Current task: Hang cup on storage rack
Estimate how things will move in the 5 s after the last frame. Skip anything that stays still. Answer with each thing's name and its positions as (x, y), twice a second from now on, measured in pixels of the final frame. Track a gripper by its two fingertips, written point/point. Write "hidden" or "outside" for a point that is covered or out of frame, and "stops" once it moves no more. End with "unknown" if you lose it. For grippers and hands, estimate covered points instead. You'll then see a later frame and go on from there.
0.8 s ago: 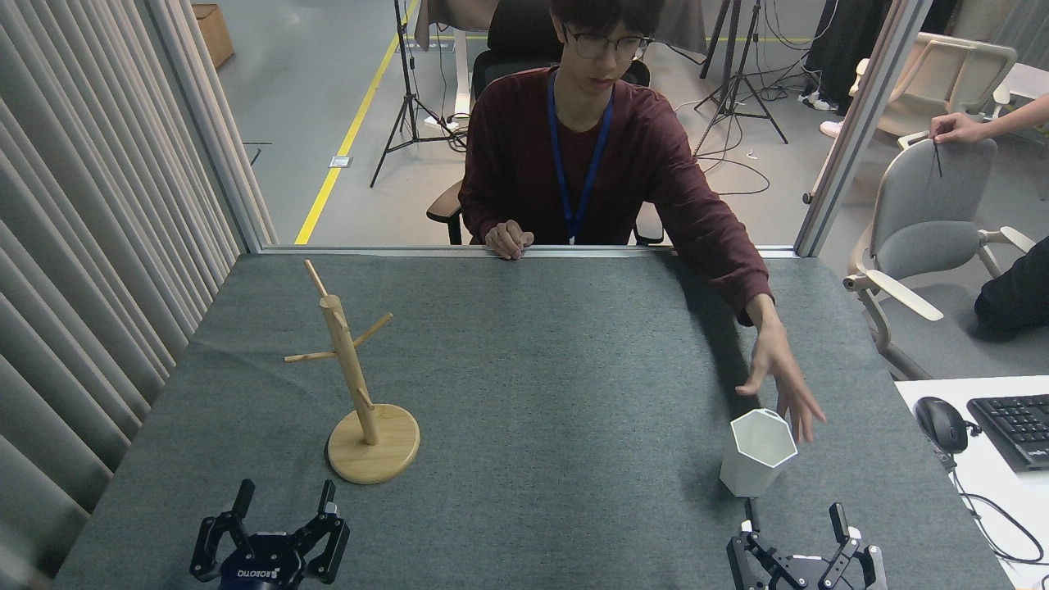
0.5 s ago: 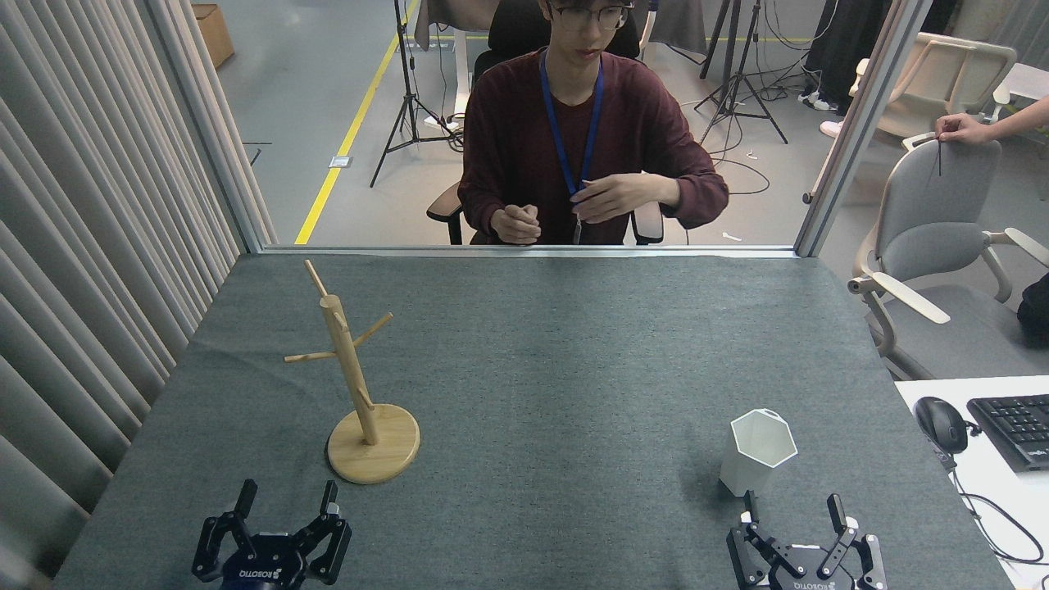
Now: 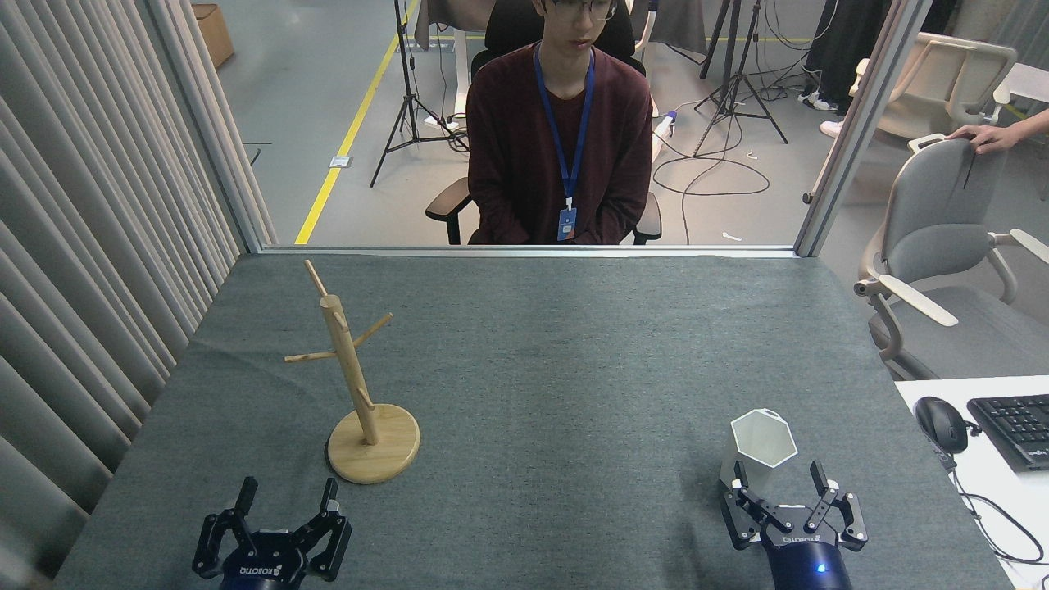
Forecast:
white hexagonal cup: (757, 452) (757, 452) (758, 447) (752, 440) (746, 421) (696, 392) (564, 419) (507, 450) (502, 464) stops
robot's left gripper: (256, 477)/(330, 476) (253, 475)/(327, 475) (252, 475)/(326, 475) (253, 476)/(326, 476) (254, 478)/(328, 478) (374, 482)/(443, 499) (471, 486)/(537, 518) (480, 469)/(546, 502) (481, 461)/(548, 493) (496, 458)/(537, 477) (498, 455)/(537, 474)
robot's right gripper: (809, 461)/(740, 463) (804, 452)/(737, 454) (793, 444)/(728, 445) (778, 437)/(715, 439) (755, 418)/(726, 419) (704, 365)/(673, 368) (571, 404)/(537, 413) (514, 436)/(479, 450) (508, 451)/(473, 464) (512, 459)/(477, 471) (532, 460)/(454, 488)

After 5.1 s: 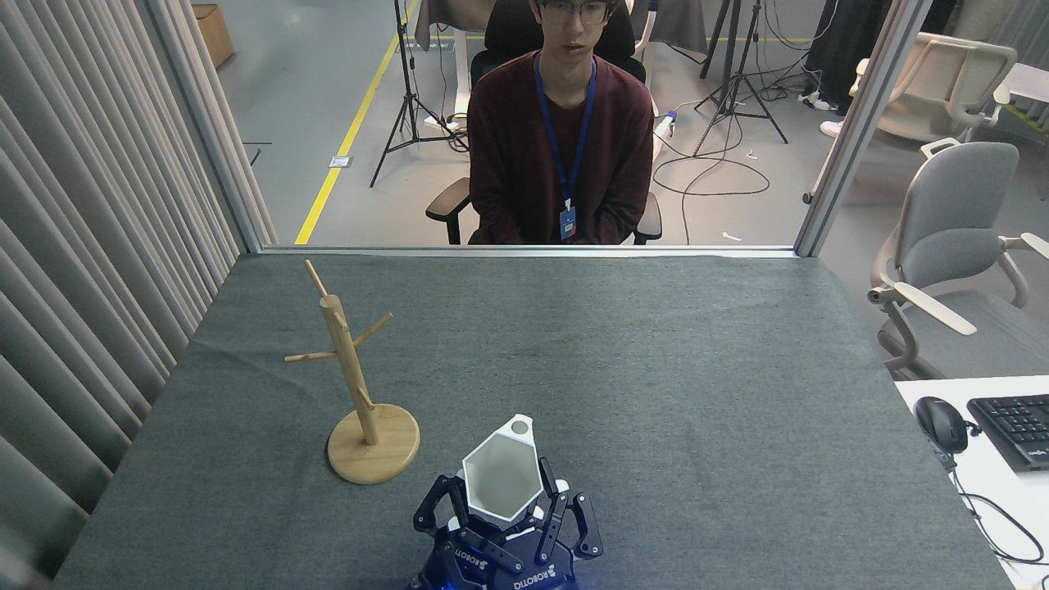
white hexagonal cup: (502, 472) (491, 470) (333, 425) (254, 405) (263, 393) (285, 390) (282, 397) (284, 402) (297, 390) stops
robot's left gripper: (497, 455)/(537, 473) (495, 453)/(536, 471) (319, 406)/(365, 412) (197, 390)/(243, 397) (223, 373)/(266, 381) (236, 372)/(305, 388) (242, 383)/(311, 399) (234, 407)/(306, 421) (221, 411)/(297, 424) (231, 455)/(310, 455) (305, 477)/(379, 479)
robot's right gripper: (531, 458)/(451, 487) (680, 423)/(603, 416) (732, 486)/(659, 488) (731, 484)/(658, 487) (737, 485)/(664, 488) (736, 481)/(663, 484) (736, 478)/(663, 482) (735, 472)/(662, 475) stops

